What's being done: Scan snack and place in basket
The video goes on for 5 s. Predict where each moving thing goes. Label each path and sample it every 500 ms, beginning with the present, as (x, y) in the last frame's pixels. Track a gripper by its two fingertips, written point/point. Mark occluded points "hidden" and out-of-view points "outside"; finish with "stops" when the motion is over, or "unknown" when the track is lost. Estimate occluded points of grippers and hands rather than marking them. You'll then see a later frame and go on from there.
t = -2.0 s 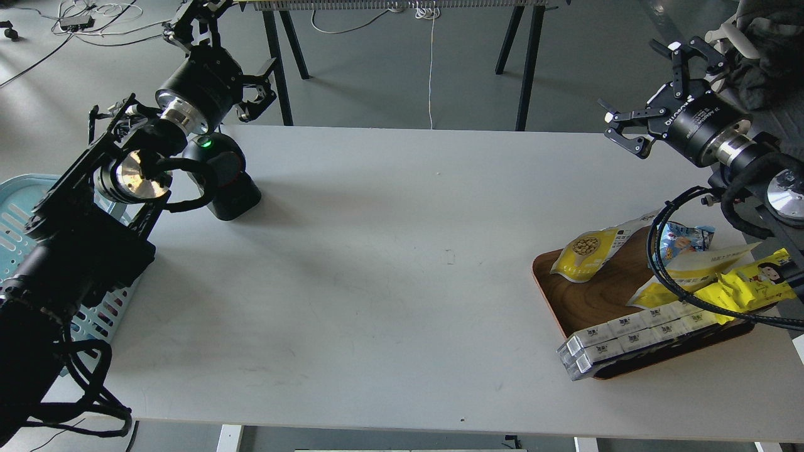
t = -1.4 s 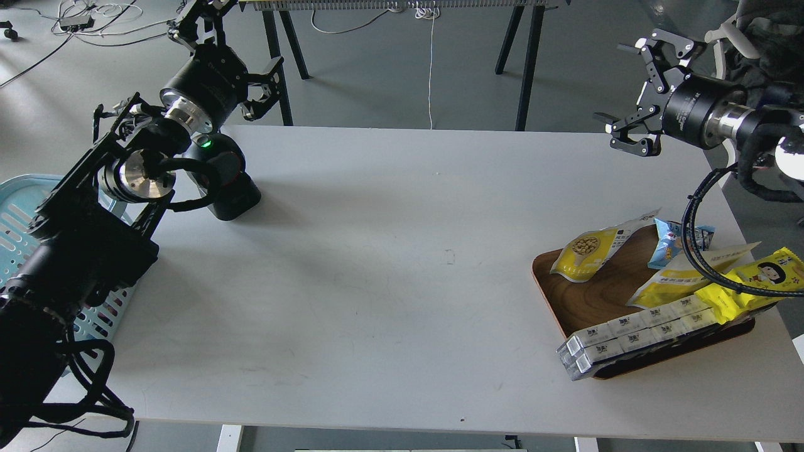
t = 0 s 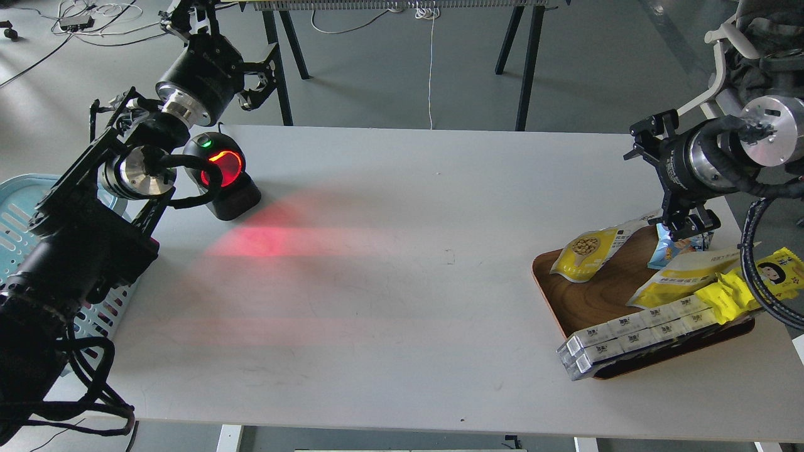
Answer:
yellow and white snack pouch: (597, 247) (596, 248) (593, 246) (585, 220) (511, 183) (408, 212) (391, 232) stops
robot's left gripper: (237, 3)/(282, 57) (239, 4)/(283, 57) (238, 3)/(282, 56) (237, 2)/(281, 56) (237, 3)/(282, 57) (237, 3)/(282, 57) (238, 4)/(282, 57) (236, 6)/(280, 59) (198, 7)/(244, 59) outside/(208, 25) outside/(121, 47)
robot's right gripper: (638, 160)/(660, 219) (620, 204)/(630, 232) (609, 224)/(609, 224) (614, 204)/(614, 204) (525, 152)/(525, 152) (424, 187)/(424, 187) (394, 209)/(401, 223) (392, 178)/(415, 226) (430, 71)/(442, 133) (582, 17)/(556, 79) (647, 39)/(604, 88)

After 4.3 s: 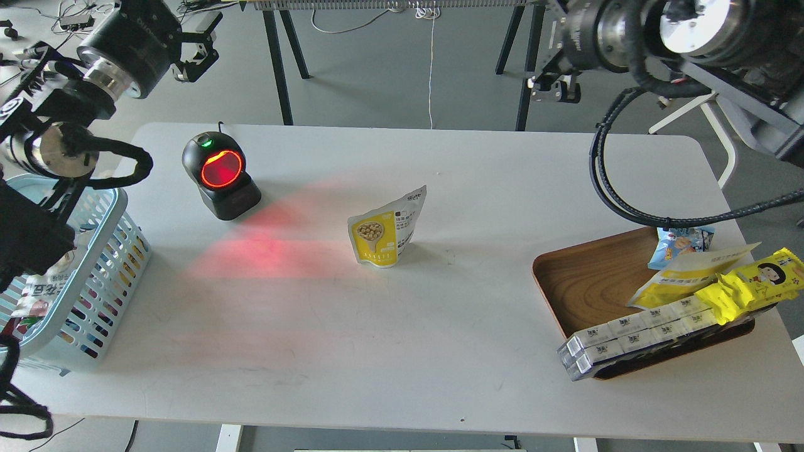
robot's left gripper: outside/(224, 28) outside/(157, 31) outside outside (308, 109)/(257, 64) (359, 189)/(321, 136) (396, 245)/(361, 197) (416, 238)/(383, 198) (407, 222)/(403, 217) (397, 217)/(397, 217) (394, 198)/(394, 198)
robot's right gripper: (536, 12)/(524, 78) (637, 28)/(598, 80) (645, 50)/(602, 97) (636, 53)/(593, 100) (622, 59)/(581, 105) (615, 71)/(576, 117) (599, 88)/(560, 132) stops

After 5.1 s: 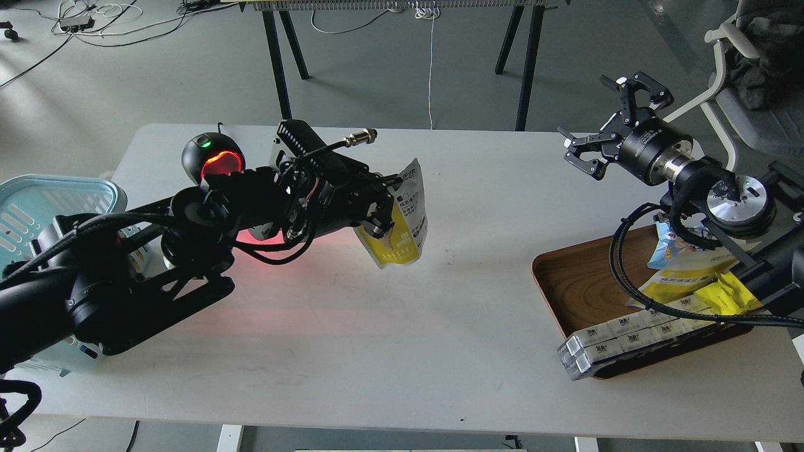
yellow and white snack pouch: (391, 217) (318, 195) (298, 186) (264, 157) (197, 123) (37, 130) (4, 218) (7, 265) (15, 286) (15, 303) (15, 303)
robot's left gripper: (391, 186)/(391, 186) (320, 160)/(320, 160) (291, 147)/(291, 147) (285, 153)/(285, 153) (189, 64)/(189, 64) outside outside outside outside outside outside

